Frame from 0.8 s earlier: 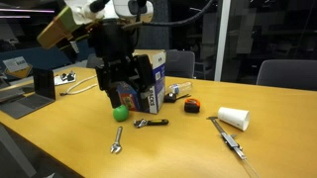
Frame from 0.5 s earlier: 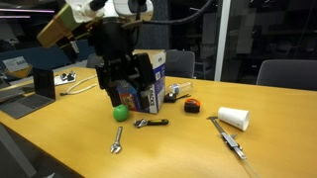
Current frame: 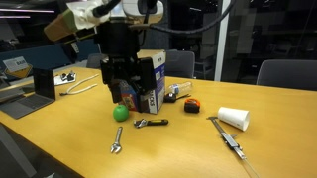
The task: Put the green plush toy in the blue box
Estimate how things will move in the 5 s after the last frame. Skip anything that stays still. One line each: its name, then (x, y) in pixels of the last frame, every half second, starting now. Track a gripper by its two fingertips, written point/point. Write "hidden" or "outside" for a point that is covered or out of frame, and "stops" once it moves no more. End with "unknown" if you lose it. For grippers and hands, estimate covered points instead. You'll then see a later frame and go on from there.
gripper: (144, 109)/(120, 102) (132, 89)/(118, 80) (95, 94)/(90, 86) (94, 94)/(87, 84) (129, 107)/(118, 101) (140, 105)/(130, 99) (130, 104)/(122, 97) (120, 109)/(114, 101) (119, 112)/(113, 104) (121, 116)/(115, 108) (122, 115)/(117, 109)

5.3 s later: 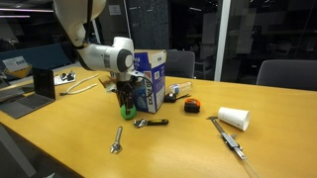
green round plush toy: (128, 111) (137, 96) (139, 77) (140, 56) (141, 36) (143, 51) (146, 58) hidden hidden hidden hidden
gripper: (127, 113)/(122, 107) (136, 99)/(131, 94) (145, 70)/(137, 66) (145, 37)/(136, 36) (142, 37)/(133, 35) (144, 54)/(136, 50) (150, 63)/(142, 58) (151, 63)/(142, 57) (155, 51)/(144, 48) (160, 22)/(143, 24) (166, 27)/(136, 30)

